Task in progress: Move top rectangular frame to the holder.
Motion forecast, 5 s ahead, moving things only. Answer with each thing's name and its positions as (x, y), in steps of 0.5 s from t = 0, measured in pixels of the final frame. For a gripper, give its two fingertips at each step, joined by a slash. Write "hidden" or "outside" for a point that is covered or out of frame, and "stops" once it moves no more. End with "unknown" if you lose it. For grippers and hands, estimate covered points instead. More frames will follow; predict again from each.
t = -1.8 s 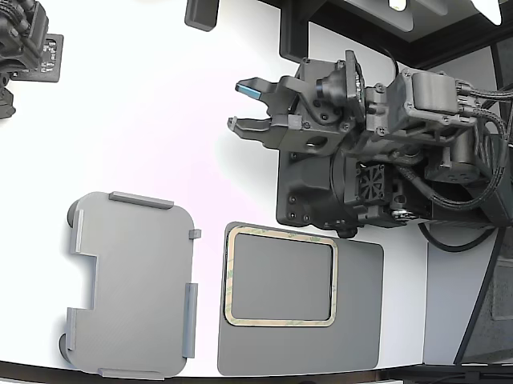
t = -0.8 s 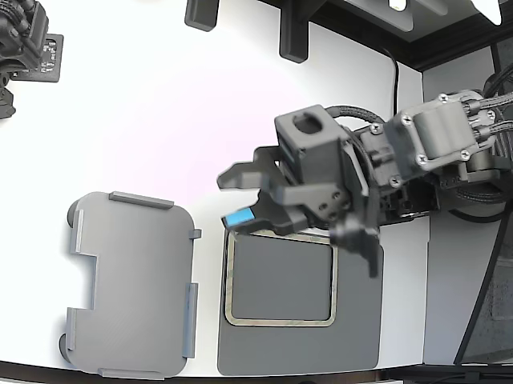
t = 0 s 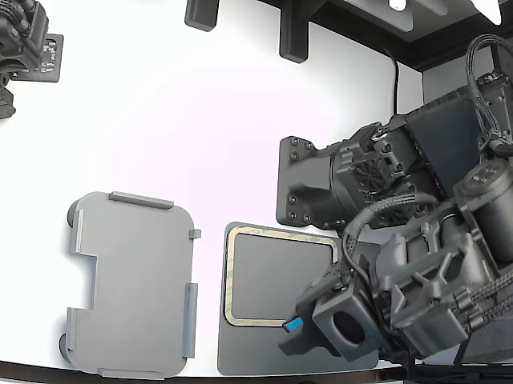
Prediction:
rectangular frame with beige tape: (281, 277) (281, 277) (281, 277) (281, 277) (281, 277) (281, 277) (281, 277) (282, 276) (283, 276) (280, 285) (269, 310)
black gripper with blue pad: (284, 326)/(279, 346) (307, 298)/(299, 328) (320, 301)/(317, 333) (313, 304)/(311, 336) (307, 307)/(305, 337) (303, 304)/(301, 334) (304, 306)/(302, 334) (305, 310)/(302, 333) (305, 314)/(303, 331) (298, 325)/(296, 337) (281, 346)/(280, 355)

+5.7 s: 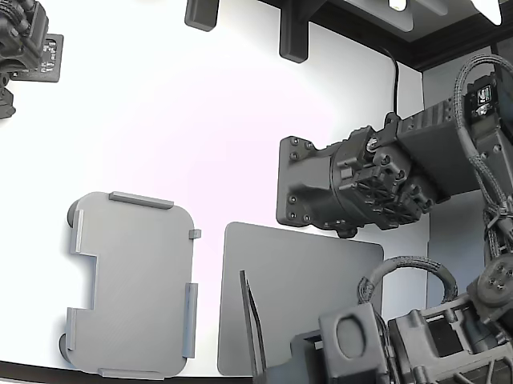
rectangular frame with beige tape: (255, 346) (227, 362) (210, 338) (197, 305) (184, 272) (165, 281) (145, 291) (142, 288) (141, 286) stops
black gripper with blue pad: (258, 374)/(256, 381) (229, 338)/(229, 347) (222, 296)/(221, 306) (220, 252)/(218, 262) (218, 208)/(216, 218) (205, 230)/(202, 238) (191, 253)/(189, 258) (190, 255)/(188, 259) (188, 253)/(186, 257) stops

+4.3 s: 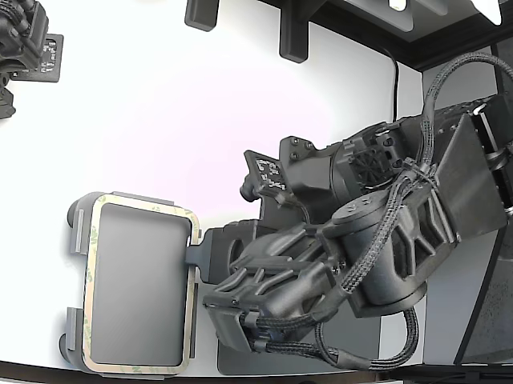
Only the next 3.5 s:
black gripper with blue pad: (188, 252)/(185, 256) (185, 252)/(183, 256) (185, 252)/(182, 256) (184, 252)/(182, 257) (184, 248)/(178, 254) (188, 218)/(175, 227) (200, 141)/(188, 166) (242, 77)/(232, 115)

